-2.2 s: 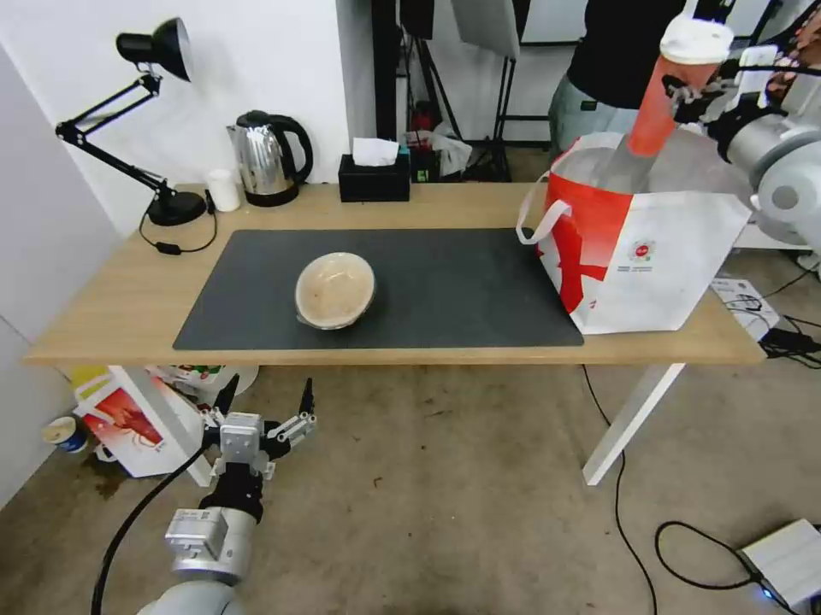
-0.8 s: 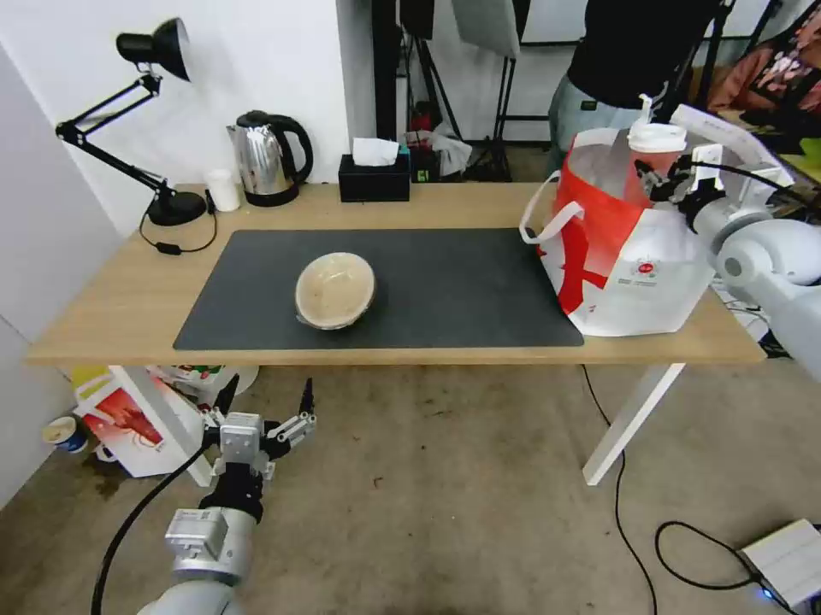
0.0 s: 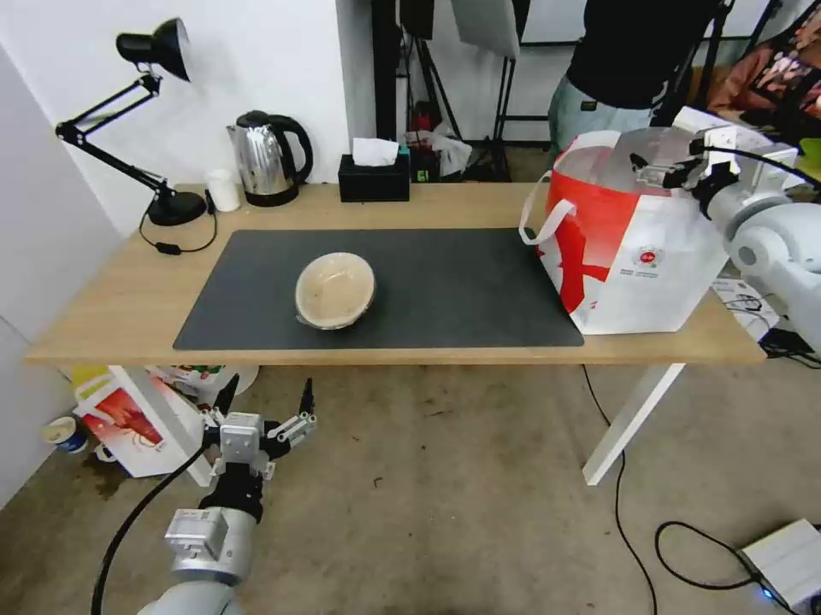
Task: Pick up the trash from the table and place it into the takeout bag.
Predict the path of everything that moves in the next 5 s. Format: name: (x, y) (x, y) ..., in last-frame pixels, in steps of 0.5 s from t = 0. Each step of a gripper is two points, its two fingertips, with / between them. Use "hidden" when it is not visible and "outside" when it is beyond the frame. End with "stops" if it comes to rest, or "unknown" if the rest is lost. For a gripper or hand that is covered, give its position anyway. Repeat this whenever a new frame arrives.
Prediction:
robot's right gripper: (694, 142)/(631, 155) (698, 144)/(634, 162) (738, 67)/(663, 79) (747, 32)/(661, 34) (652, 155)/(570, 164) (619, 232)/(540, 245) (601, 288)/(526, 301) (633, 323)/(554, 324) (635, 355)/(556, 356) (629, 363)/(551, 365) (620, 374)/(545, 377)

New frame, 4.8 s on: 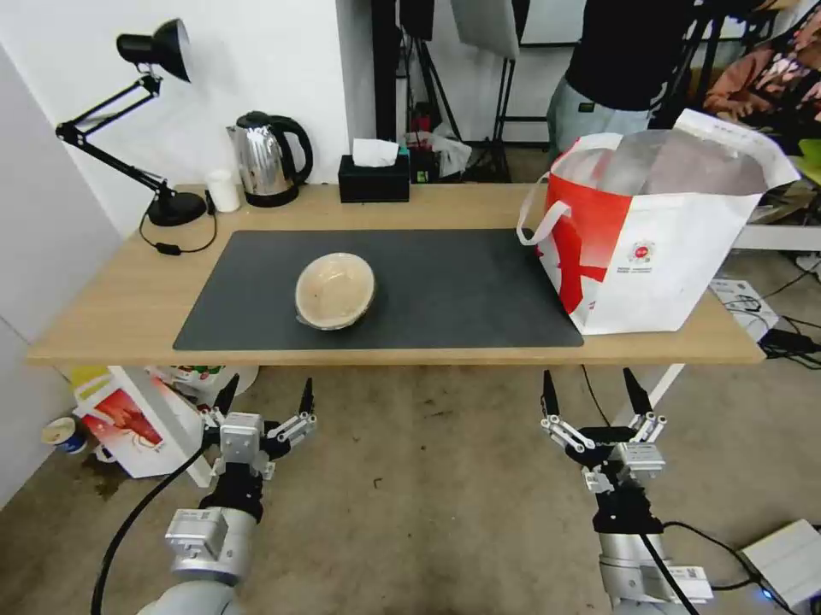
robot's left gripper: (240, 378)/(309, 381) (240, 378)/(309, 381) (240, 378)/(309, 381) (240, 378)/(309, 381) (240, 378)/(309, 381) (240, 378)/(309, 381) (228, 378)/(300, 373) (192, 389)/(268, 362) (196, 385)/(264, 350) (215, 383)/(277, 348) (234, 348)/(285, 316)
robot's right gripper: (624, 370)/(547, 372) (623, 380)/(548, 381) (621, 385)/(546, 386) stops

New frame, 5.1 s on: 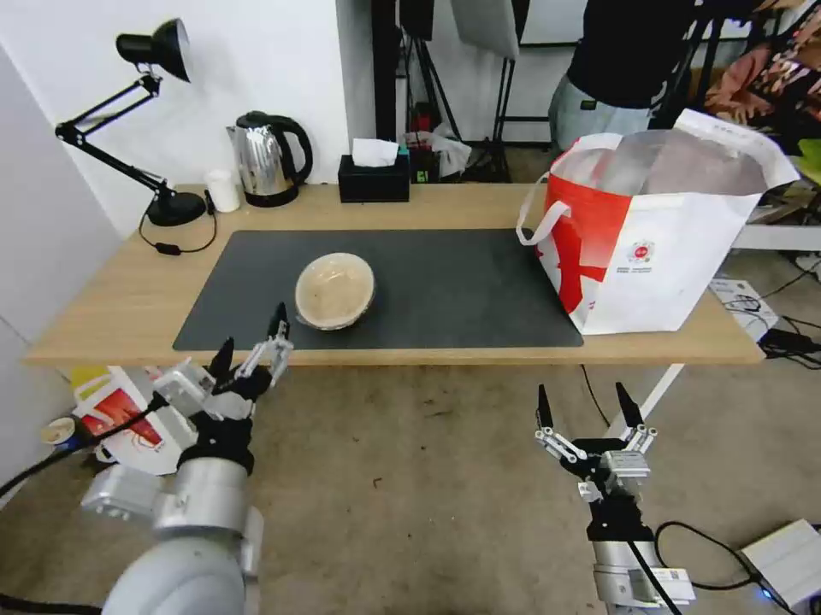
robot's left gripper: (235, 337)/(282, 305) (237, 310)/(276, 275) (249, 290)/(278, 248) (271, 264)/(292, 214) (273, 259)/(295, 208) (202, 293)/(242, 249) (227, 301)/(263, 257) (234, 305)/(269, 262) (252, 301)/(286, 259) (268, 307)/(302, 265) (261, 303)/(295, 262)

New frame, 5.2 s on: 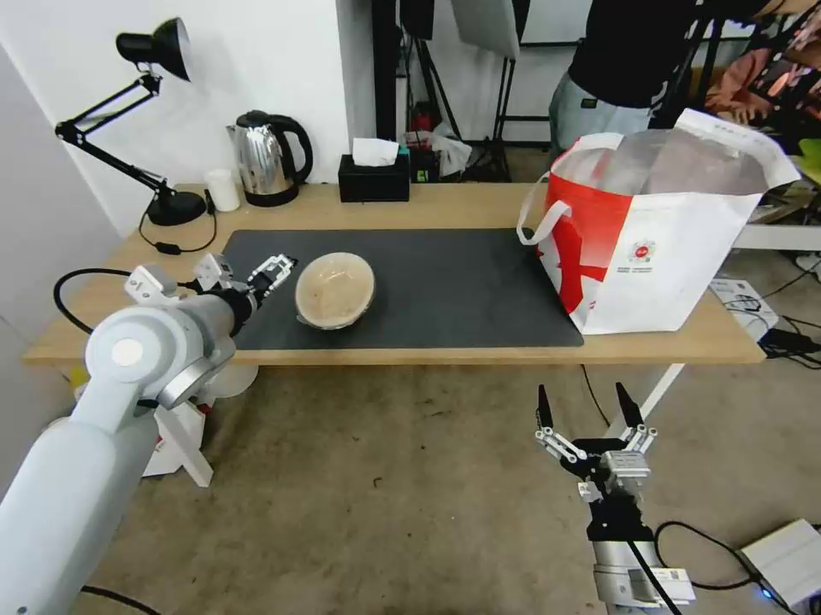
robot's left gripper: (262, 304)/(296, 263) (271, 308)/(304, 268) (284, 307)/(317, 268) (291, 309)/(324, 271) (295, 311)/(327, 274) (296, 316)/(327, 279) (301, 317)/(333, 281) (306, 318)/(337, 282) (313, 317)/(344, 281) (316, 317)/(341, 286) (322, 306)/(331, 295)

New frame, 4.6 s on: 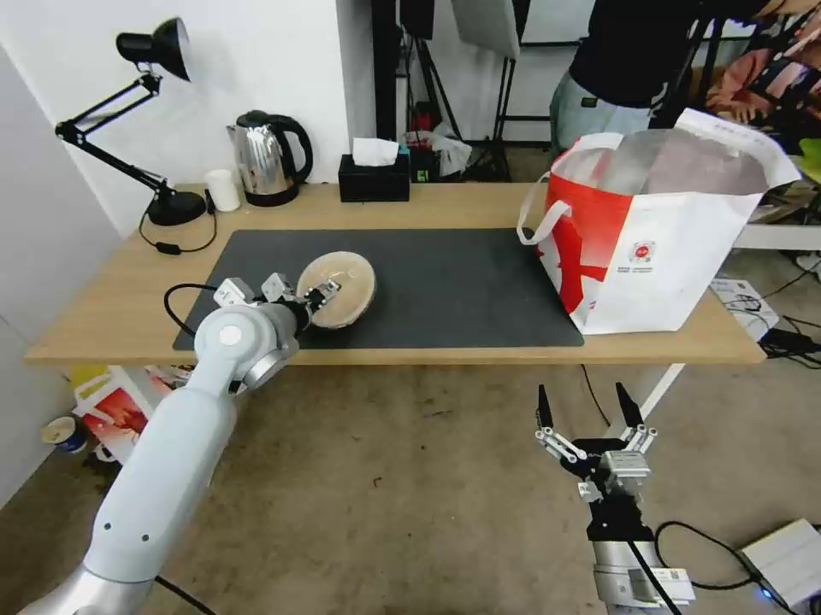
beige takeout bowl: (336, 291) (346, 287) (339, 288) (335, 247) (337, 182) (374, 116) (456, 67) (515, 58) (556, 64) (580, 79) (605, 94)
robot's left gripper: (317, 315)/(340, 288) (323, 305)/(328, 298) (322, 301)/(322, 301) (319, 270)/(319, 270) (320, 189)/(320, 189) (346, 137)/(346, 137) (431, 88)/(432, 88) (486, 55)/(486, 55) (518, 80)/(518, 80) (549, 110)/(549, 110) (582, 106)/(583, 106)

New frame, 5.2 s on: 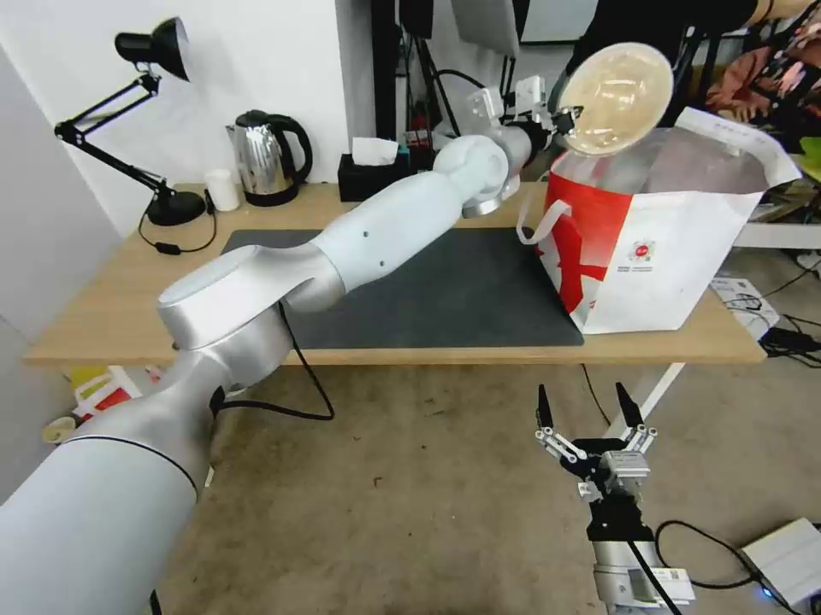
beige takeout bowl: (614, 100) (599, 121) (594, 142) (599, 152) (604, 170) (595, 198) stops
robot's left gripper: (582, 108)/(582, 108) (563, 125)/(564, 125) (562, 149)/(562, 149) (565, 157)/(566, 157) (574, 160)/(580, 159) (566, 154)/(600, 154) (554, 147)/(607, 147) (547, 77)/(609, 67) (462, 41)/(522, 37) (266, 47)/(334, 63) (170, 112)/(252, 125)

